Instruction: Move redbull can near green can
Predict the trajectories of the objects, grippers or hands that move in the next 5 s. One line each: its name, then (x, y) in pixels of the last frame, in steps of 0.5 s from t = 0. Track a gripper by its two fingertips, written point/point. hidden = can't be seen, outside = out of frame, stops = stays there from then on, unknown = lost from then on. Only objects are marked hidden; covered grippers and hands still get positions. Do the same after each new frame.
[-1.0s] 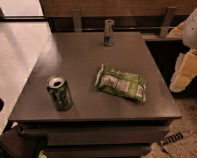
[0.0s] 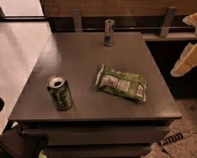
robot gripper with yellow fingers: (174, 74)/(184, 20) (156, 48)/(178, 6) (140, 31)/(163, 2) (132, 31)/(155, 10) (130, 32)/(152, 12) (126, 33)/(147, 15) (118, 35)/(137, 19) (109, 35)/(127, 22) (102, 36)/(119, 23) (103, 33)/(114, 25) (103, 31)/(110, 26)

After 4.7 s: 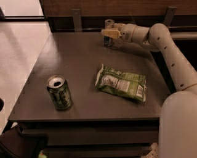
silver and blue Red Bull can: (109, 33) (109, 33) (108, 31) (110, 28) (118, 21) (124, 23) (123, 32) (118, 45) (112, 63) (105, 75) (98, 80)
robot gripper with yellow fingers: (103, 32)/(111, 26) (104, 31)/(109, 26) (103, 29)/(108, 25) (105, 25)/(110, 21) (112, 19)/(117, 14) (117, 20)/(123, 14) (115, 30)/(122, 22) (110, 44)/(118, 35) (104, 63)/(112, 52) (97, 76)/(105, 64) (90, 81)/(98, 69)

